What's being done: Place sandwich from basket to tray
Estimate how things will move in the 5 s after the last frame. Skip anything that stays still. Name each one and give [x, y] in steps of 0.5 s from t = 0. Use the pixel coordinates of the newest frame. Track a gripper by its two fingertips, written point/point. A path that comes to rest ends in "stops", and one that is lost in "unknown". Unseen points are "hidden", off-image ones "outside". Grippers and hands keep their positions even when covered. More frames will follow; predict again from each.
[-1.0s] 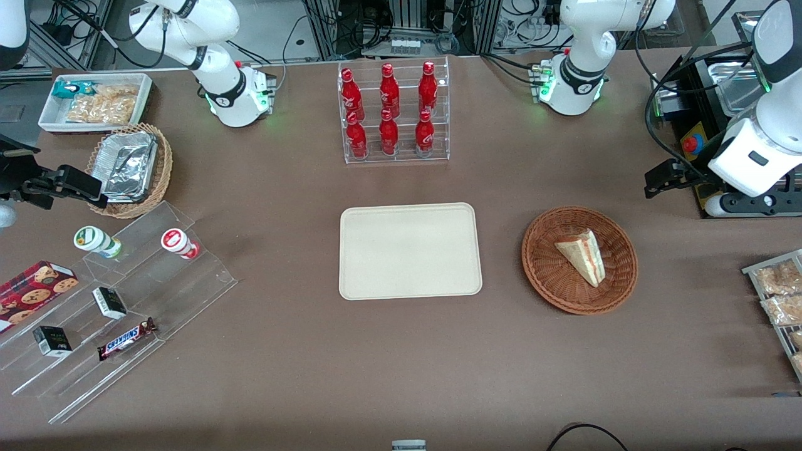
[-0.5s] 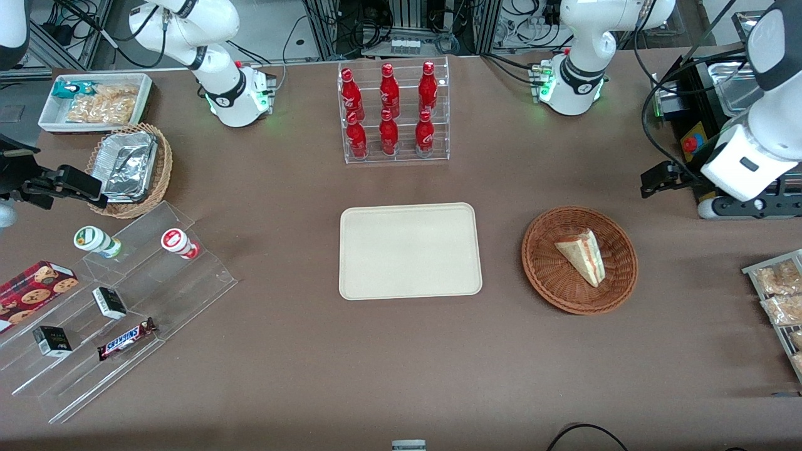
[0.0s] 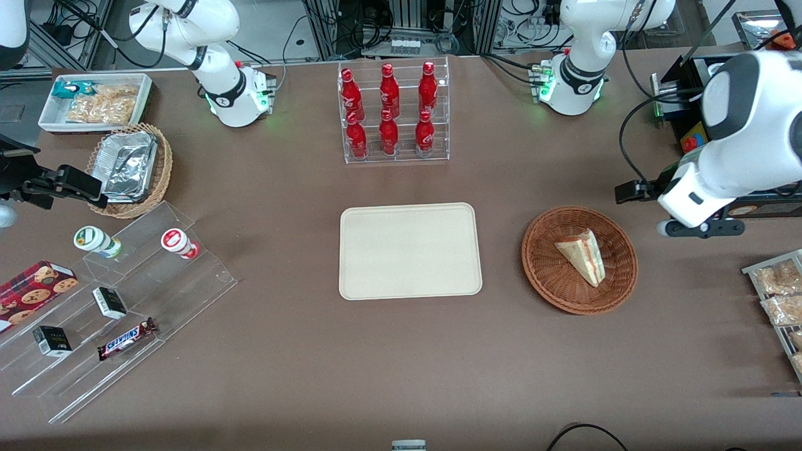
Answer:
triangular sandwich: [583, 256] [583, 256] [583, 256] [583, 256] [583, 256] [583, 260] [556, 262] [504, 258] [451, 254] [425, 246] [415, 249]
gripper: [620, 200]/[662, 198] [595, 224]/[633, 221] [580, 241]/[612, 228] [574, 247]/[603, 230] [572, 252]/[596, 235] [580, 252]/[585, 247] [568, 251]/[573, 249] [511, 245]/[517, 244] [449, 238]/[454, 237] [422, 229]/[427, 229] [410, 236]/[415, 236]

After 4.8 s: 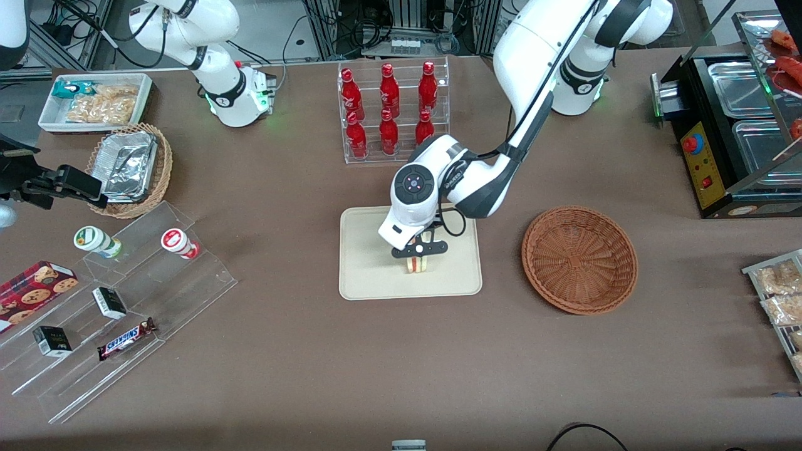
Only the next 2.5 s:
gripper: [414, 232]/[419, 232] [402, 238]/[417, 236] [405, 239]/[441, 234] [466, 251]/[504, 239] [550, 233]/[591, 226] [625, 198]/[671, 197]

